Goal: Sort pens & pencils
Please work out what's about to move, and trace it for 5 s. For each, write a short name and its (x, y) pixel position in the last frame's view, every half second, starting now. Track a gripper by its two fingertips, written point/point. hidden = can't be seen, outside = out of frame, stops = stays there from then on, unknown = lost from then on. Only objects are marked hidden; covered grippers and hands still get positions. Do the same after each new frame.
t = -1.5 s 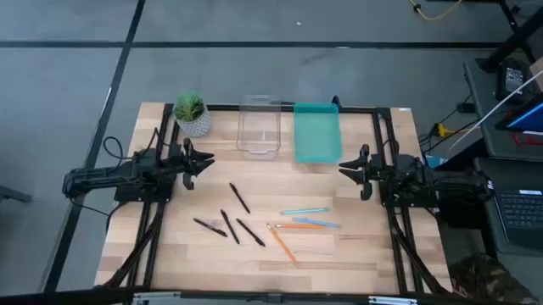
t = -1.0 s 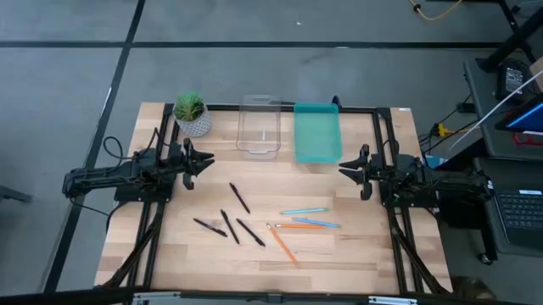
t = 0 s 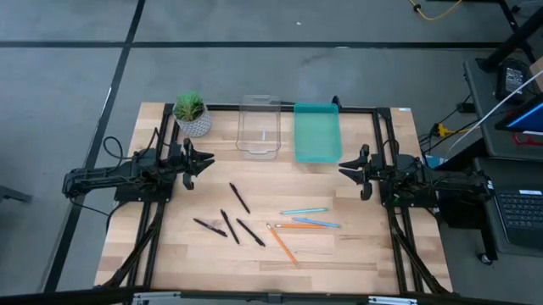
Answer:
robot's left gripper: (214, 156)/(215, 161) (214, 156)/(214, 161) (214, 156)/(215, 161) (214, 156)/(214, 161) (215, 157)/(215, 161) (212, 149)/(213, 156) (214, 151)/(214, 160) (233, 168)/(233, 180) (243, 177)/(242, 188) stops
robot's right gripper: (339, 170)/(339, 165) (339, 170)/(339, 165) (339, 169)/(339, 164) (340, 169)/(340, 160) (343, 157)/(346, 145) (344, 159)/(346, 147) (331, 181)/(331, 169) (328, 198)/(326, 187) (328, 214)/(327, 202) (323, 216)/(322, 205) (326, 214)/(326, 205)

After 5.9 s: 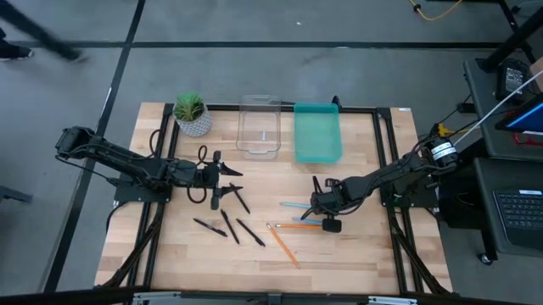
teal pencil: (304, 206) (304, 205) (304, 204) (304, 204) (304, 202) (307, 183) (310, 159) (313, 140) (314, 136) stops
robot's right gripper: (326, 208)/(326, 208) (325, 207)/(325, 207) (322, 212)/(323, 206) (323, 214)/(325, 203) (327, 207)/(327, 206) (328, 205)/(328, 204) (325, 195)/(325, 194) (331, 156)/(332, 156) (330, 141)/(334, 140) (316, 149)/(320, 144) (318, 187)/(319, 180)

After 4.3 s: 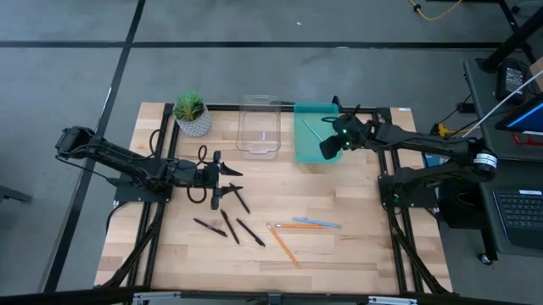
blue pencil: (316, 222) (316, 222) (316, 222) (316, 222) (316, 222) (316, 218) (315, 214) (315, 204) (318, 174) (321, 144) (318, 127)
robot's right gripper: (325, 141)/(331, 138) (314, 173)/(316, 167) (329, 205)/(328, 197) (336, 220)/(335, 212) (334, 231)/(333, 220) (334, 225)/(334, 217) (333, 222)/(333, 221) (330, 212)/(330, 211) (333, 167)/(334, 166) (328, 144)/(329, 143) (328, 138)/(331, 136)

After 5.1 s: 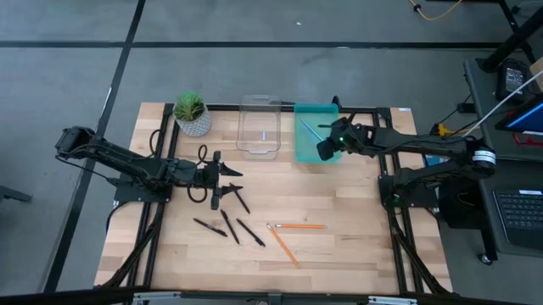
robot's right gripper: (326, 138)/(330, 136) (317, 146)/(323, 142) (311, 189)/(312, 182) (311, 211)/(311, 201) (312, 224)/(311, 212) (324, 235)/(321, 224) (325, 231)/(323, 221) (324, 226)/(324, 225) (320, 220)/(320, 220) (319, 221)/(319, 219) (318, 225)/(319, 216)

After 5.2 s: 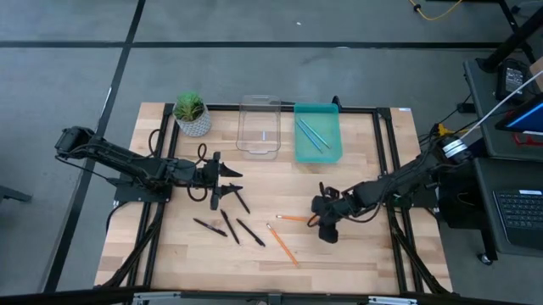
orange pencil: (301, 219) (301, 219) (301, 219) (301, 219) (301, 219) hidden (313, 216) stops
robot's right gripper: (315, 224)/(316, 215) (293, 225)/(293, 214) (280, 223)/(280, 213) (281, 219)/(281, 215) (284, 216)/(284, 215) (290, 208)/(290, 207) (295, 212)/(295, 205) (313, 219)/(314, 208) (318, 223)/(318, 212) (318, 220)/(318, 211) (316, 213)/(316, 213)

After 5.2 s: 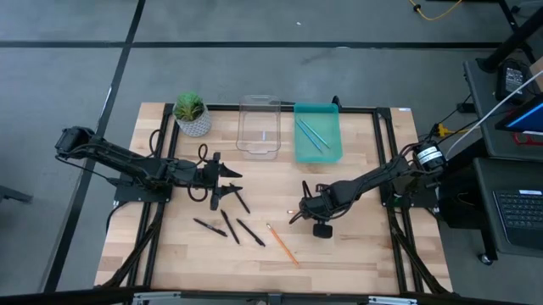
orange pencil: (312, 213) (312, 199) (311, 186) (311, 177) (311, 176) (311, 176) (308, 179) (308, 179) (308, 180) (307, 183) (306, 186)
robot's right gripper: (316, 214)/(316, 213) (313, 209)/(313, 209) (316, 198)/(317, 196) (327, 181)/(329, 178) (323, 172)/(325, 169) (324, 178)/(324, 177) (319, 197)/(319, 197) (311, 195)/(312, 192) (310, 198)/(314, 188) (310, 191)/(316, 182) (313, 196)/(314, 189)

